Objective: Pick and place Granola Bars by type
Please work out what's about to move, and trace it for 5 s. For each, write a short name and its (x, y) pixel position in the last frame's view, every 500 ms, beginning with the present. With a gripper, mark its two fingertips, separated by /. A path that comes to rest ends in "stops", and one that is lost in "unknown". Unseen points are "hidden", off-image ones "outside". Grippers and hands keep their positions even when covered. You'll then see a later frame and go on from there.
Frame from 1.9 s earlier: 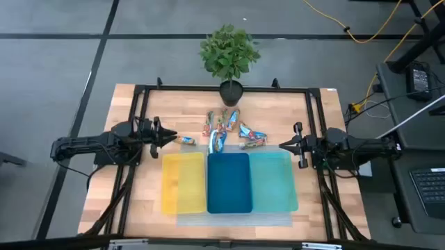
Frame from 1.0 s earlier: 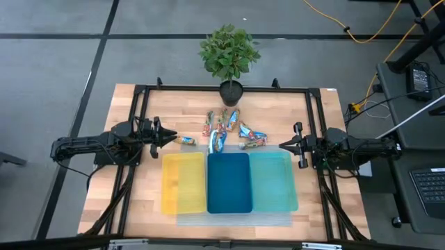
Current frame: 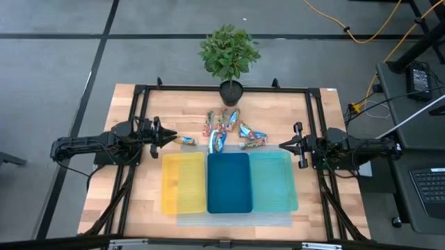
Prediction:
robot's left gripper: (178, 134)/(178, 137) (178, 134)/(178, 137) (178, 134)/(178, 137) (178, 134)/(178, 137) (178, 134)/(178, 137) (178, 134)/(178, 137) (178, 134)/(178, 137) (178, 134)/(178, 137) (175, 128)/(176, 132) (171, 118)/(171, 121) (162, 105)/(162, 107)
robot's right gripper: (279, 147)/(279, 145) (279, 147)/(279, 145) (279, 147)/(279, 145) (279, 147)/(279, 145) (279, 147)/(279, 145) (279, 147)/(279, 145) (279, 147)/(279, 145) (279, 147)/(279, 145) (279, 147)/(279, 145) (283, 138)/(282, 137) (287, 134)/(287, 133)

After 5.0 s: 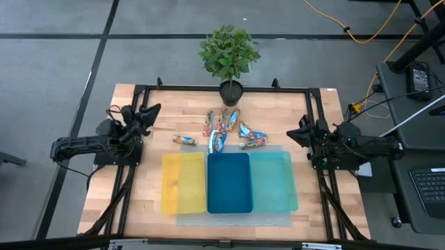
blue and yellow granola bar: (184, 140) (184, 140) (184, 140) (184, 140) (184, 140) (184, 140) (184, 139) (195, 130) (206, 110) (199, 113) (197, 150)
robot's left gripper: (162, 105)/(162, 107) (176, 108)/(178, 113) (177, 116)/(180, 127) (183, 131)/(185, 142) (181, 132)/(183, 142) (177, 135)/(179, 145) (177, 136)/(178, 142) (188, 131)/(188, 133) (202, 108)/(202, 110) (194, 111)/(194, 113) (189, 156)/(189, 157)
robot's right gripper: (287, 134)/(287, 133) (289, 124)/(289, 117) (284, 125)/(285, 115) stops

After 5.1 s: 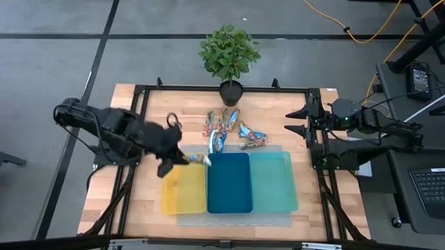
blue and yellow granola bar: (197, 159) (196, 169) (191, 178) (187, 182) stops
robot's left gripper: (188, 163)/(188, 164) (183, 172)/(184, 173) (177, 174)/(178, 175) (180, 178)/(180, 180) (177, 178)/(179, 182) (179, 175)/(181, 182) (190, 146)/(193, 154) (197, 121)/(202, 128) (208, 113)/(213, 121) stops

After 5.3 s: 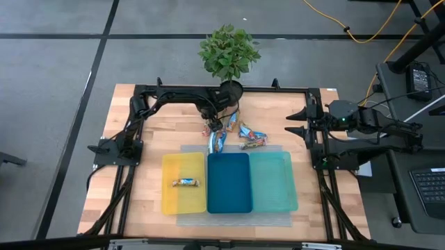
blue and red granola bar: (208, 124) (204, 125) (197, 122) (198, 112) (204, 107) (222, 108) (231, 110) (236, 111) (242, 112) (241, 107) (240, 108)
robot's left gripper: (206, 116)/(213, 126) (206, 122)/(209, 126) (198, 124)/(198, 125) (201, 108)/(202, 109) (206, 107)/(207, 108) (226, 105)/(227, 106) (237, 109)/(238, 110) (242, 107)/(242, 108) (248, 109)/(248, 111) (245, 102)/(245, 103) (245, 107)/(245, 108)
robot's right gripper: (284, 129)/(286, 119) (284, 129)/(286, 119) (284, 129)/(286, 119) (284, 128)/(286, 118) (281, 128)/(283, 118) (269, 125)/(270, 115) (253, 123)/(252, 112) (245, 121)/(242, 107) (237, 121)/(232, 108) (236, 127)/(231, 112) (235, 126)/(231, 112)

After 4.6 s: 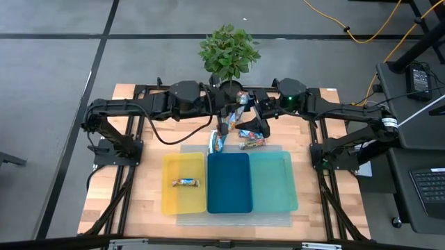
blue and red granola bar: (240, 106) (240, 108) (240, 109) (240, 111) (245, 126) (247, 144) (241, 157) (230, 166) (230, 171) (231, 175) (231, 178)
robot's left gripper: (245, 102)/(245, 103) (245, 107)/(245, 109) (245, 107)/(245, 109) (237, 110)/(237, 118) (215, 97)/(219, 110) (212, 90)/(216, 101) (208, 75)/(213, 85) (212, 84)/(217, 93) (213, 96)/(217, 105) stops
robot's right gripper: (236, 127)/(231, 112) (235, 125)/(231, 113) (234, 120)/(233, 117) (234, 122)/(233, 120) (243, 139)/(242, 138) (253, 156)/(252, 154) (245, 166)/(245, 165) (237, 173)/(237, 172) (240, 173)/(240, 171) (239, 175)/(239, 169) (232, 164)/(232, 157)

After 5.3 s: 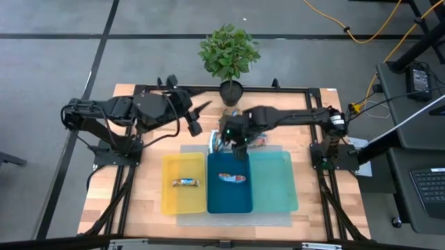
robot's left gripper: (205, 90)/(210, 99) (178, 68)/(185, 76) (178, 68)/(185, 76) (177, 66)/(184, 74) (177, 66)/(184, 73) (177, 65)/(184, 73) (177, 65)/(184, 73) (177, 66)/(184, 73) (177, 67)/(184, 75) (179, 69)/(185, 77) (181, 71)/(187, 80)
robot's right gripper: (234, 148)/(234, 141) (243, 127)/(245, 120) (245, 118)/(248, 111) (246, 130)/(253, 119) (244, 134)/(250, 123) (244, 134)/(248, 127) (246, 130)/(246, 130) (248, 120)/(248, 120) (255, 117)/(255, 116) (250, 130)/(250, 129) (236, 137)/(236, 136)

